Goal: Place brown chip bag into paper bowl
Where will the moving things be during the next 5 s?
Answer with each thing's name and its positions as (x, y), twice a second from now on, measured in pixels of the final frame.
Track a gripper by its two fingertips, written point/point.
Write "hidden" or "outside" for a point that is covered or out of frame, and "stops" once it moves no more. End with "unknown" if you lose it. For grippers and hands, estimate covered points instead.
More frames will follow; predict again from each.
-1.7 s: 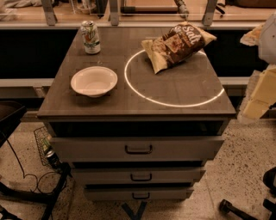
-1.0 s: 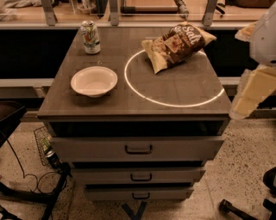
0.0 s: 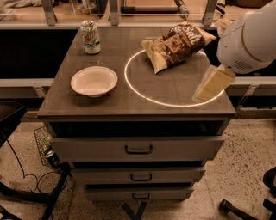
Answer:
brown chip bag: (176, 46) (176, 46) (176, 46) (176, 46) (176, 46) (176, 46) (176, 46) (176, 46) (176, 46) (174, 45) (169, 43)
robot gripper: (197, 99)/(217, 23) (194, 92)/(215, 21) (194, 83)/(213, 17) (196, 74)/(212, 12) (193, 65)/(215, 6) (191, 64)/(209, 5) (189, 62)/(203, 6) (186, 61)/(196, 7) (182, 61)/(189, 8) (176, 61)/(182, 15) (172, 53)/(175, 26)

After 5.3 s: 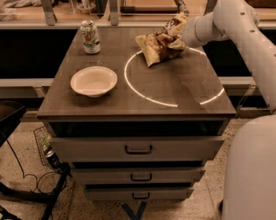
brown chip bag: (166, 41) (166, 40) (165, 40) (163, 37) (163, 29) (168, 12) (168, 1) (164, 1) (160, 1) (159, 0) (152, 0)
robot gripper: (170, 46)/(171, 32) (169, 44)/(170, 34) (168, 43)/(169, 36) (166, 39)/(167, 32) (166, 28)/(166, 21) outside outside outside outside outside outside

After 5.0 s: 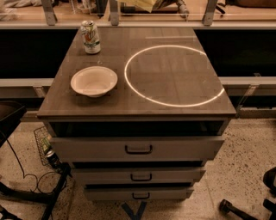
brown chip bag: (152, 0) (140, 1) (125, 10) (110, 22) (96, 33) (87, 43) (83, 52) (80, 60) (82, 66) (81, 68) (81, 71)
white paper bowl: (94, 82) (94, 82) (94, 82) (94, 82) (94, 82) (94, 82) (94, 82) (94, 82) (93, 82) (90, 81) (87, 81)
robot gripper: outside outside outside (117, 7)/(119, 3) (104, 21)/(107, 13) (96, 32)/(98, 25) (92, 44)/(94, 37) (90, 52)/(92, 44) (91, 58)/(93, 52) (87, 68)/(97, 45) (84, 77)/(102, 38)

